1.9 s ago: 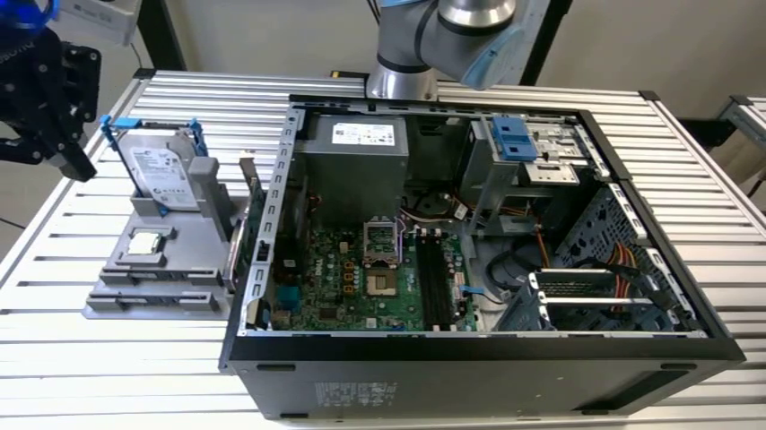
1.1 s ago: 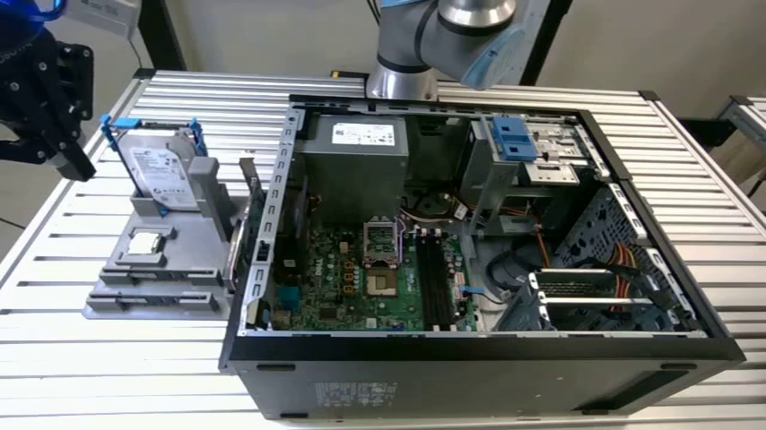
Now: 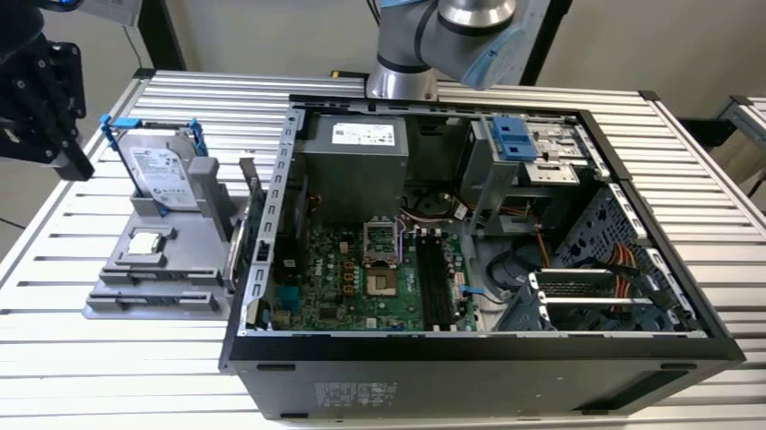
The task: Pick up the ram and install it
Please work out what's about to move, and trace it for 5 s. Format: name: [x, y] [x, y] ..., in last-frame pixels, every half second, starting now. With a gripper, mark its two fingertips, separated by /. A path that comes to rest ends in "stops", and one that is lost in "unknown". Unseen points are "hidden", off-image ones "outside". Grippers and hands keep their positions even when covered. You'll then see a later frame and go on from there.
gripper: [80, 174]/[80, 174] [79, 174]/[79, 174] [79, 174]/[79, 174] [79, 174]/[79, 174] [81, 160]/[70, 184] [86, 131]/[54, 202] stops

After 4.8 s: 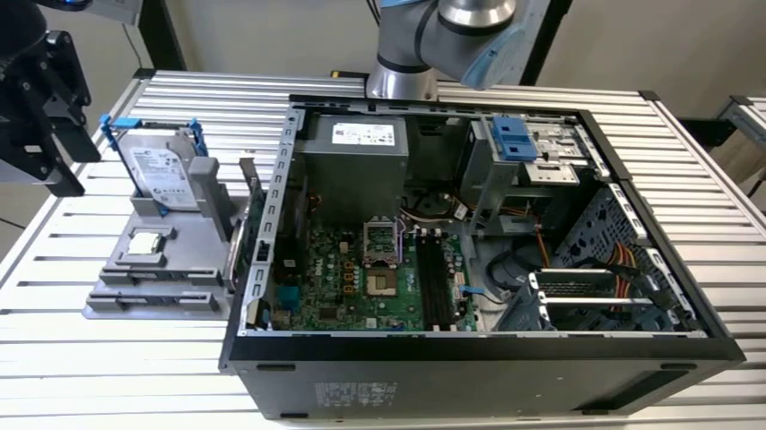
gripper: [90, 133]/[55, 203] [90, 133]/[55, 203] [91, 134]/[55, 204] [92, 136]/[57, 207] [94, 139]/[59, 209] [96, 140]/[60, 211] [98, 142]/[61, 212] [99, 144]/[62, 214] [100, 146]/[64, 216] [101, 148]/[65, 218] [103, 151]/[68, 221]

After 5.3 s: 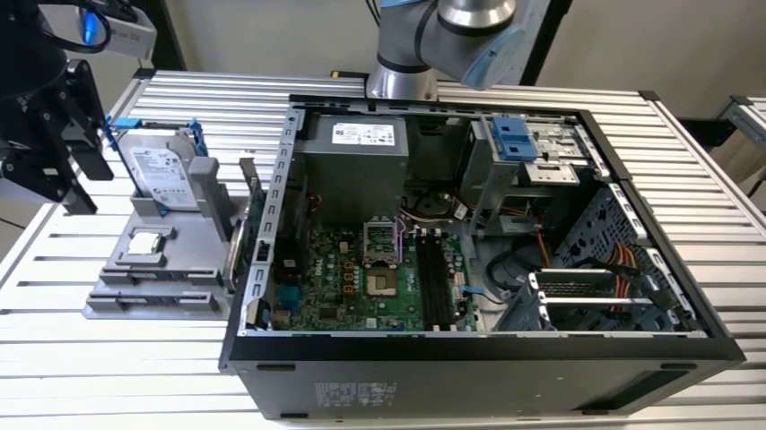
gripper: [104, 153]/[69, 222] [105, 155]/[71, 225] [107, 158]/[73, 228] [109, 161]/[75, 231] [110, 164]/[77, 234] [112, 167]/[79, 236] [114, 169]/[81, 238] [115, 171]/[82, 240] [116, 174]/[84, 242] stops

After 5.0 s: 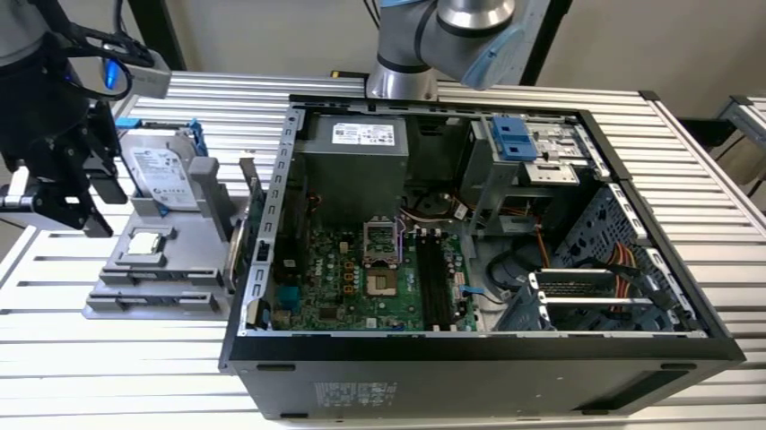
gripper: [118, 178]/[87, 246] [120, 180]/[88, 248] [121, 181]/[90, 250] [122, 183]/[91, 251] [123, 185]/[92, 253] [123, 187]/[94, 255] [125, 188]/[95, 256] [126, 190]/[96, 258] stops

